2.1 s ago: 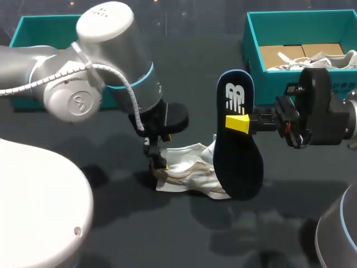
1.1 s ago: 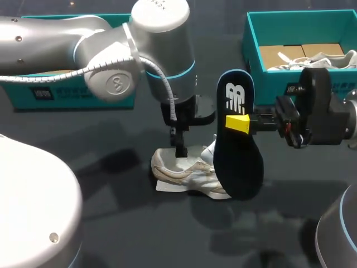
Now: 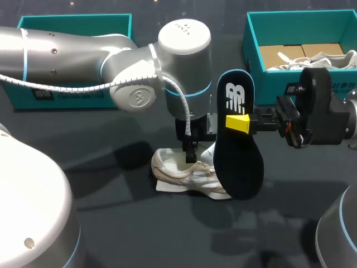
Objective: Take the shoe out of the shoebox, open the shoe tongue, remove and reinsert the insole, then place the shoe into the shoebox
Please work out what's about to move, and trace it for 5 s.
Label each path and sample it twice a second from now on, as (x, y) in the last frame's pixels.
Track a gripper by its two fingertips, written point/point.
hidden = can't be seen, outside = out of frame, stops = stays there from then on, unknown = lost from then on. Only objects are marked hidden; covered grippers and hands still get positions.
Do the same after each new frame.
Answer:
white and beige sneaker: (200, 172) (198, 171) (196, 170) (190, 168) (184, 165) (184, 169) (189, 175) (192, 178) stops
robot's left gripper: (192, 156)/(192, 165) (192, 160)/(192, 161) (188, 152)/(187, 153) (187, 150)/(186, 150) (186, 144)/(185, 145) (188, 152)/(186, 152) (194, 159)/(192, 159) (200, 162)/(199, 162) (206, 164)/(200, 164) (232, 140)/(203, 147) (226, 128)/(197, 142)

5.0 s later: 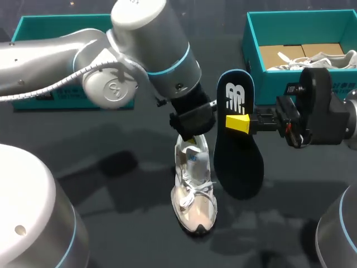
black and blue insole: (237, 137) (237, 137) (237, 137) (245, 131) (264, 117) (276, 101) (269, 93) (261, 91) (255, 92) (250, 93) (237, 97)
robot's left gripper: (226, 128)/(197, 142) (232, 102)/(205, 121) (226, 96)/(204, 119) (216, 80)/(204, 104) (206, 76)/(201, 102) (206, 77)/(201, 102) (209, 80)/(204, 104) (217, 77)/(211, 101) (225, 80)/(215, 103) (228, 81)/(220, 101) (232, 86)/(227, 100)
robot's right gripper: (225, 122)/(225, 120) (225, 122)/(225, 120) (225, 122)/(225, 120) (231, 116)/(231, 115) (264, 100)/(263, 99) (271, 77)/(270, 77) (264, 68)/(263, 69) (253, 64)/(252, 65) (241, 62)/(240, 63) (238, 65)/(238, 66) (224, 72)/(224, 73)

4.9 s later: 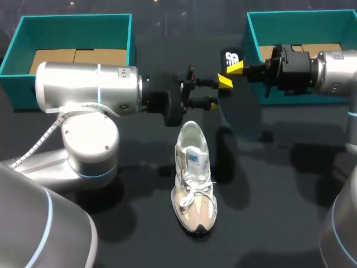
black and blue insole: (239, 97) (232, 98) (233, 95) (226, 94) (217, 93) (201, 86) (198, 76) (195, 67) (190, 65) (189, 71) (191, 81)
robot's left gripper: (231, 86)/(225, 101) (233, 88)/(229, 97) (233, 91)/(231, 94) (232, 92)/(231, 93) (214, 89)/(214, 91) (202, 85)/(201, 87) (194, 83)/(194, 85) (191, 70)/(191, 72) (188, 66)/(188, 67) (188, 71)/(188, 71) (189, 70)/(189, 69)
robot's right gripper: (226, 71)/(226, 73) (221, 73)/(221, 75) (221, 73)/(221, 74) (222, 70)/(221, 77) (239, 66)/(235, 90) stops

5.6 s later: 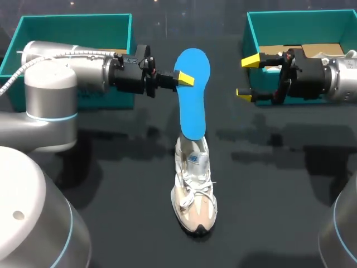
black and blue insole: (192, 92) (196, 98) (199, 101) (202, 104) stops
robot's left gripper: (193, 84)/(194, 83) (199, 92)/(199, 90) (202, 94)/(202, 93) stops
robot's right gripper: (241, 65)/(236, 91) (239, 68)/(238, 92) (236, 56)/(244, 84) (224, 42)/(245, 69) (211, 36)/(242, 58) (196, 37)/(233, 52) (179, 44)/(218, 49) (175, 47)/(215, 49) (179, 44)/(219, 49) (202, 38)/(239, 50) (224, 42)/(254, 62)

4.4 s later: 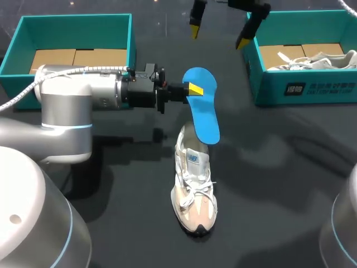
black and blue insole: (202, 104) (202, 104) (202, 104) (202, 104) (202, 101) (197, 86) (193, 70) (188, 63) (186, 63) (188, 71) (191, 78)
robot's left gripper: (202, 94)/(202, 93) (202, 94)/(202, 93) (202, 94)/(202, 93) (202, 94)/(202, 93) (202, 94)/(202, 92) (195, 77)/(195, 77) (194, 72)/(194, 72) (187, 71)/(187, 72) (187, 72)/(188, 74) (188, 76)/(188, 78) (189, 79)/(189, 80)
robot's right gripper: (196, 38)/(234, 48) (221, 41)/(253, 60) (230, 48)/(252, 73) (230, 56)/(243, 83) (232, 60)/(237, 89) stops

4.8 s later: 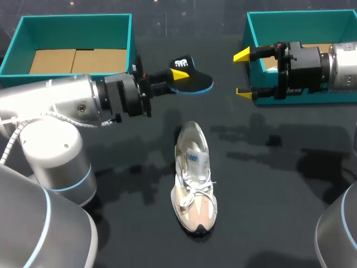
black and blue insole: (190, 77) (193, 79) (196, 80) (198, 80) (200, 80) (202, 80) (204, 81) (206, 82) (207, 83) (209, 81) (211, 81)
robot's left gripper: (188, 78)/(188, 80) (192, 81)/(192, 83) (194, 79)/(194, 80) (196, 78)/(196, 79) (200, 78)/(200, 80) (201, 79)/(201, 80) (201, 79)/(201, 81) (195, 77)/(193, 89) (182, 78)/(174, 106) (163, 70)/(154, 102) (161, 78)/(149, 110)
robot's right gripper: (233, 61)/(236, 89) (229, 63)/(233, 90) (218, 71)/(223, 95) (216, 70)/(220, 94) (204, 83)/(206, 98) (201, 86)/(203, 96) (199, 88)/(200, 92) (201, 91)/(201, 92) (205, 92)/(205, 93) (208, 91)/(208, 92) (209, 90)/(209, 91)

